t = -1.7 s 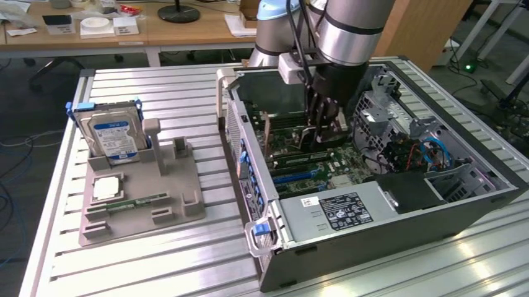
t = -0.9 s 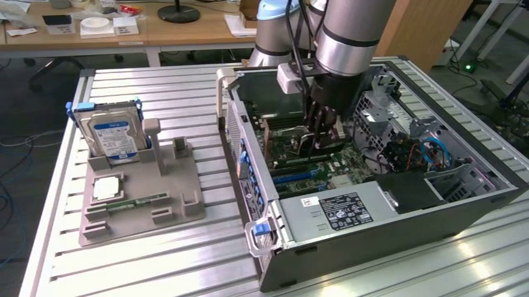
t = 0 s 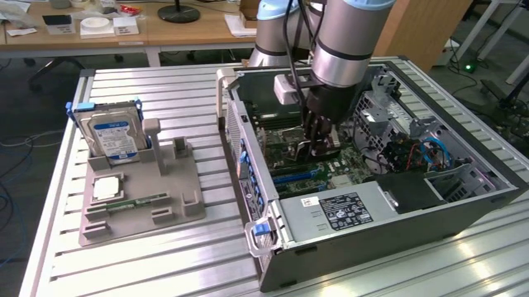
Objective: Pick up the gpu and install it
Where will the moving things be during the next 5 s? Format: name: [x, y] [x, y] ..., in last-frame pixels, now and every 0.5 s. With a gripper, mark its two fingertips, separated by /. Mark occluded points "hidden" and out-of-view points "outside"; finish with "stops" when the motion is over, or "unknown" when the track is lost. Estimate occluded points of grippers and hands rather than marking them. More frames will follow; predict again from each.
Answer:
black graphics card: [317, 151] [315, 153] [313, 156] [312, 158] stops
gripper: [307, 153]/[310, 160] [305, 156]/[308, 163] [304, 159]/[307, 166] [304, 161]/[307, 167] [304, 161]/[307, 168] [303, 161]/[306, 168] stops

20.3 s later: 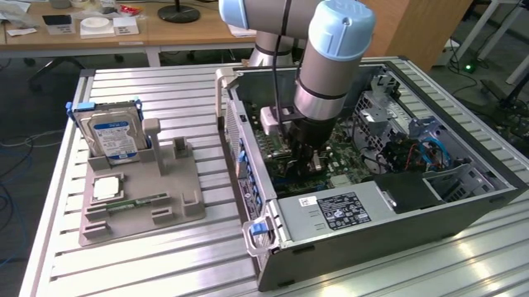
gripper: [293, 171]/[296, 178] [293, 171]/[296, 178] [293, 169]/[296, 178] [294, 164]/[298, 173] [297, 157]/[301, 166] [299, 151]/[303, 161] [300, 153]/[302, 158] stops

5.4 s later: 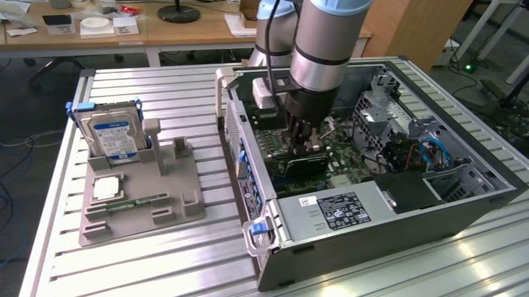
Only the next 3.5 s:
gripper: [292, 157]/[292, 157] [288, 157]/[288, 157] [287, 152]/[287, 152] [286, 151]/[286, 151] [283, 150]/[283, 150] [280, 149]/[280, 149] [276, 149]/[276, 149] [271, 148]/[272, 148]

